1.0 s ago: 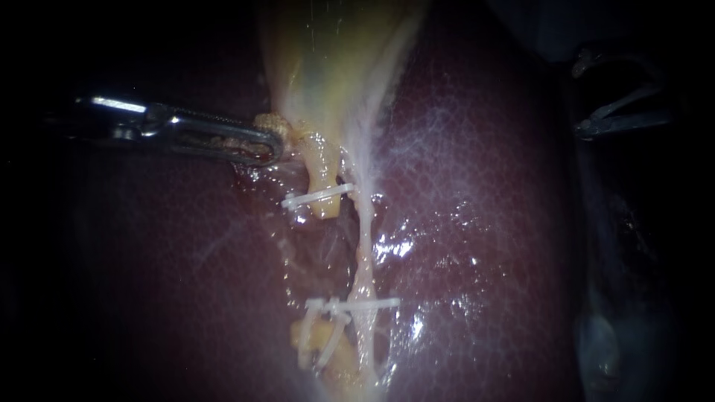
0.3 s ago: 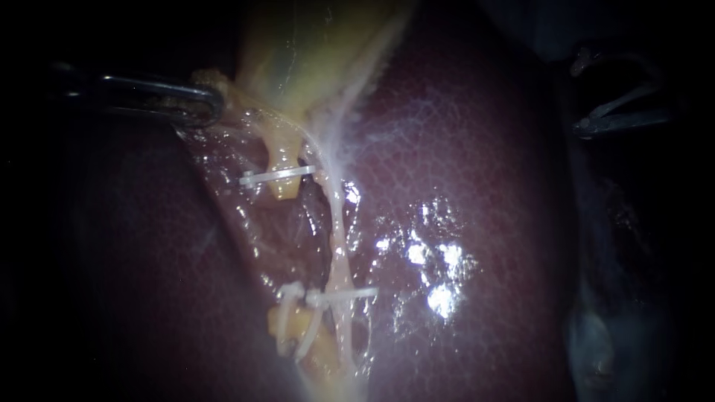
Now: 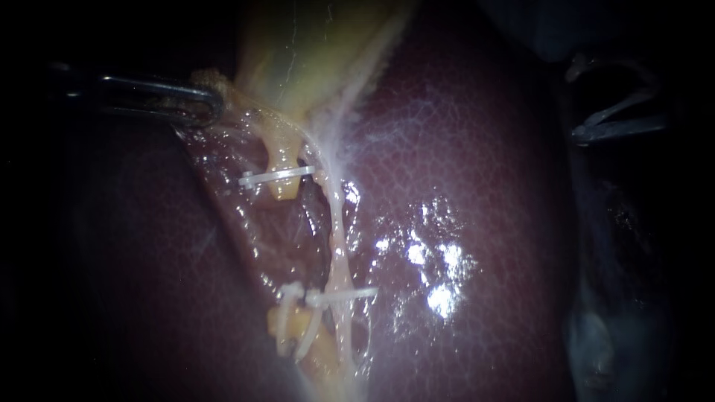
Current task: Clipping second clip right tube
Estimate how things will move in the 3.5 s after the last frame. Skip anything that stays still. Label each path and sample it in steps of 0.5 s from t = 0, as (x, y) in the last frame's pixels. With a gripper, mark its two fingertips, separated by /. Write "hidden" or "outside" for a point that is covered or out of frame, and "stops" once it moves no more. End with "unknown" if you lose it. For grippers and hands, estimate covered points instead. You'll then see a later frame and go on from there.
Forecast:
white surgical clip: (617, 90) (546, 154) (476, 210) (428, 238) (387, 257) (349, 274) (334, 275) (337, 271)
right gripper: (571, 60)/(573, 137) (505, 122)/(502, 197) (440, 177)/(431, 251) (395, 210)/(382, 277) (357, 235)/(341, 294) (320, 258)/(304, 309) (293, 265)/(291, 312) (292, 279)/(289, 301)

